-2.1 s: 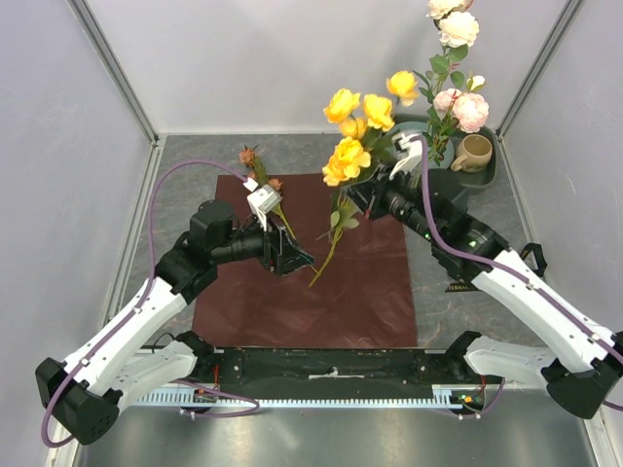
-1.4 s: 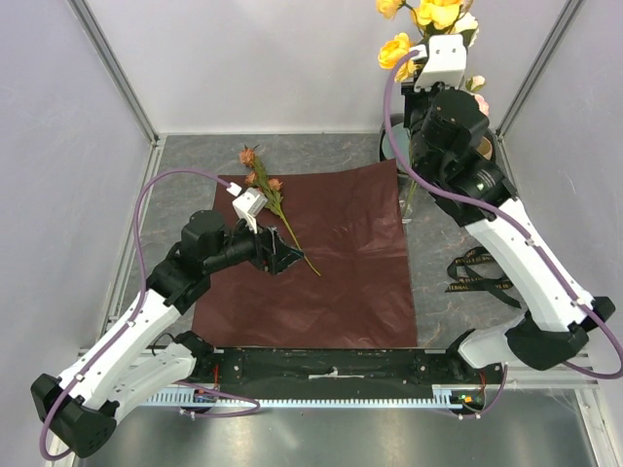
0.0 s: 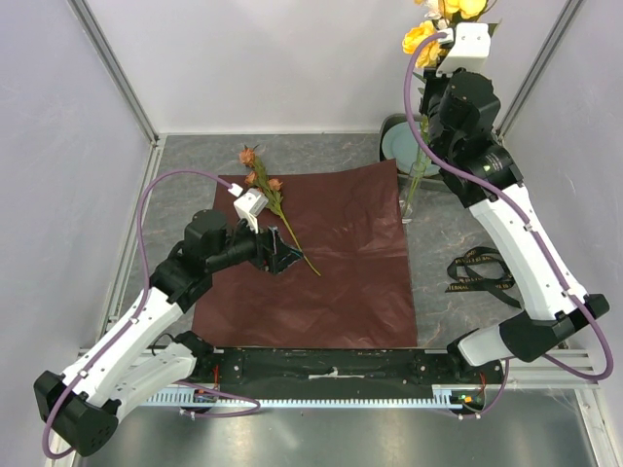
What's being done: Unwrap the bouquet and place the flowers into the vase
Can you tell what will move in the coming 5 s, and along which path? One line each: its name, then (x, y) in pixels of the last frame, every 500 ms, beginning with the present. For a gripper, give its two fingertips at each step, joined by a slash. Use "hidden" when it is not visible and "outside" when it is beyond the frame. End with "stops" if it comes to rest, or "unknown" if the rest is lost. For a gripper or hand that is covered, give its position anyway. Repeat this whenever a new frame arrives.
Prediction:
yellow flower stem: (440, 54) (441, 51) (432, 63) (433, 72) (436, 79) (437, 80) (412, 83) (407, 87) (404, 90) (401, 94) (401, 96)
robot's right gripper: (442, 73)/(442, 73) (444, 69)/(444, 69) (436, 79)/(436, 79) (433, 95)/(433, 95) (430, 105)/(430, 105) (431, 104)/(431, 104) (415, 103)/(415, 103) (415, 106)/(415, 106) (407, 118)/(407, 118) (406, 120)/(406, 120) (402, 130)/(412, 124)

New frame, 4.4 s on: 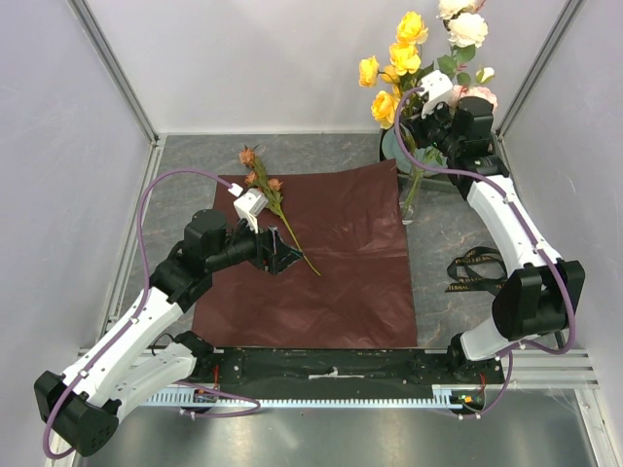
yellow flower stem: (401, 93) (402, 95) (390, 105) (384, 112) stops
rust-brown rose stem: (271, 197) (271, 197) (271, 197) (271, 197) (271, 197) (271, 197) (271, 197) (271, 197) (271, 197) (274, 194) (285, 184)
robot's left gripper: (284, 241)/(302, 252) (284, 241)/(302, 252) (284, 241)/(302, 252) (285, 242)/(302, 253) (285, 242)/(302, 253) (276, 239)/(296, 243) (264, 243)/(281, 232) (279, 232)/(288, 223) (286, 228)/(291, 223) (289, 224)/(289, 224) (289, 218)/(289, 218)
robot's right gripper: (405, 120)/(405, 120) (402, 129)/(411, 124) (399, 136)/(417, 128) (398, 136)/(426, 126) (402, 137)/(435, 131) (400, 181)/(434, 177) (380, 256)/(406, 254) (389, 251)/(415, 251) (387, 252)/(413, 253) (386, 253)/(411, 255) (357, 260)/(378, 258)

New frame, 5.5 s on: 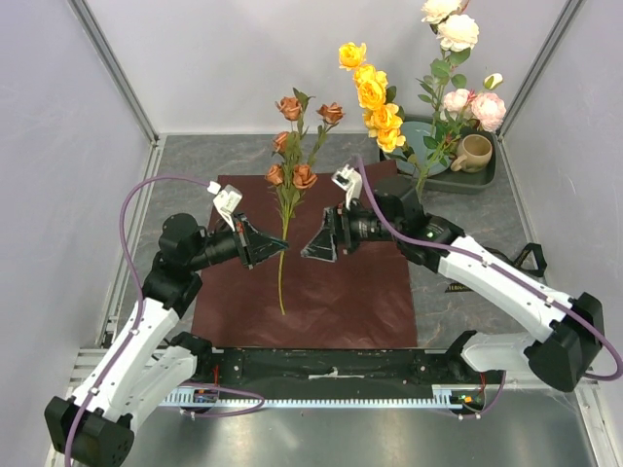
rust-brown rose stem: (295, 175) (292, 178) (288, 180) (347, 152) (476, 104) (479, 76) (479, 63) (476, 67) (473, 78) (469, 94) (464, 106)
robot's left gripper: (288, 242)/(288, 242) (285, 250)/(285, 250) (286, 251)/(286, 251) (282, 249)/(291, 259) stops
robot's right gripper: (304, 252)/(318, 241) (281, 230)/(288, 226) (281, 217)/(281, 217) (333, 196)/(333, 196) (449, 142)/(449, 142) (460, 105)/(460, 105) (450, 93)/(450, 93) (446, 98)/(446, 98) (446, 105)/(446, 105) (445, 119)/(445, 119) (437, 137)/(437, 137)

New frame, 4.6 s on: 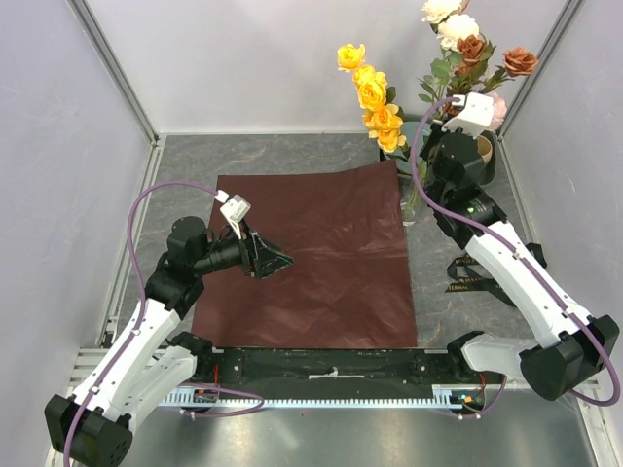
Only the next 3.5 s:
yellow flower stem: (383, 113) (383, 114) (383, 116) (382, 121) (380, 127) (382, 126) stops
rust-brown rose stem: (468, 99) (463, 109) (457, 118) (450, 127) (439, 136) stops
robot's right gripper: (442, 125)/(442, 125) (436, 138)/(436, 138) (434, 143)/(434, 143) (431, 149)/(431, 149) (426, 161)/(426, 161) (421, 167)/(429, 168) (415, 176)/(435, 179) (408, 205)/(444, 206)

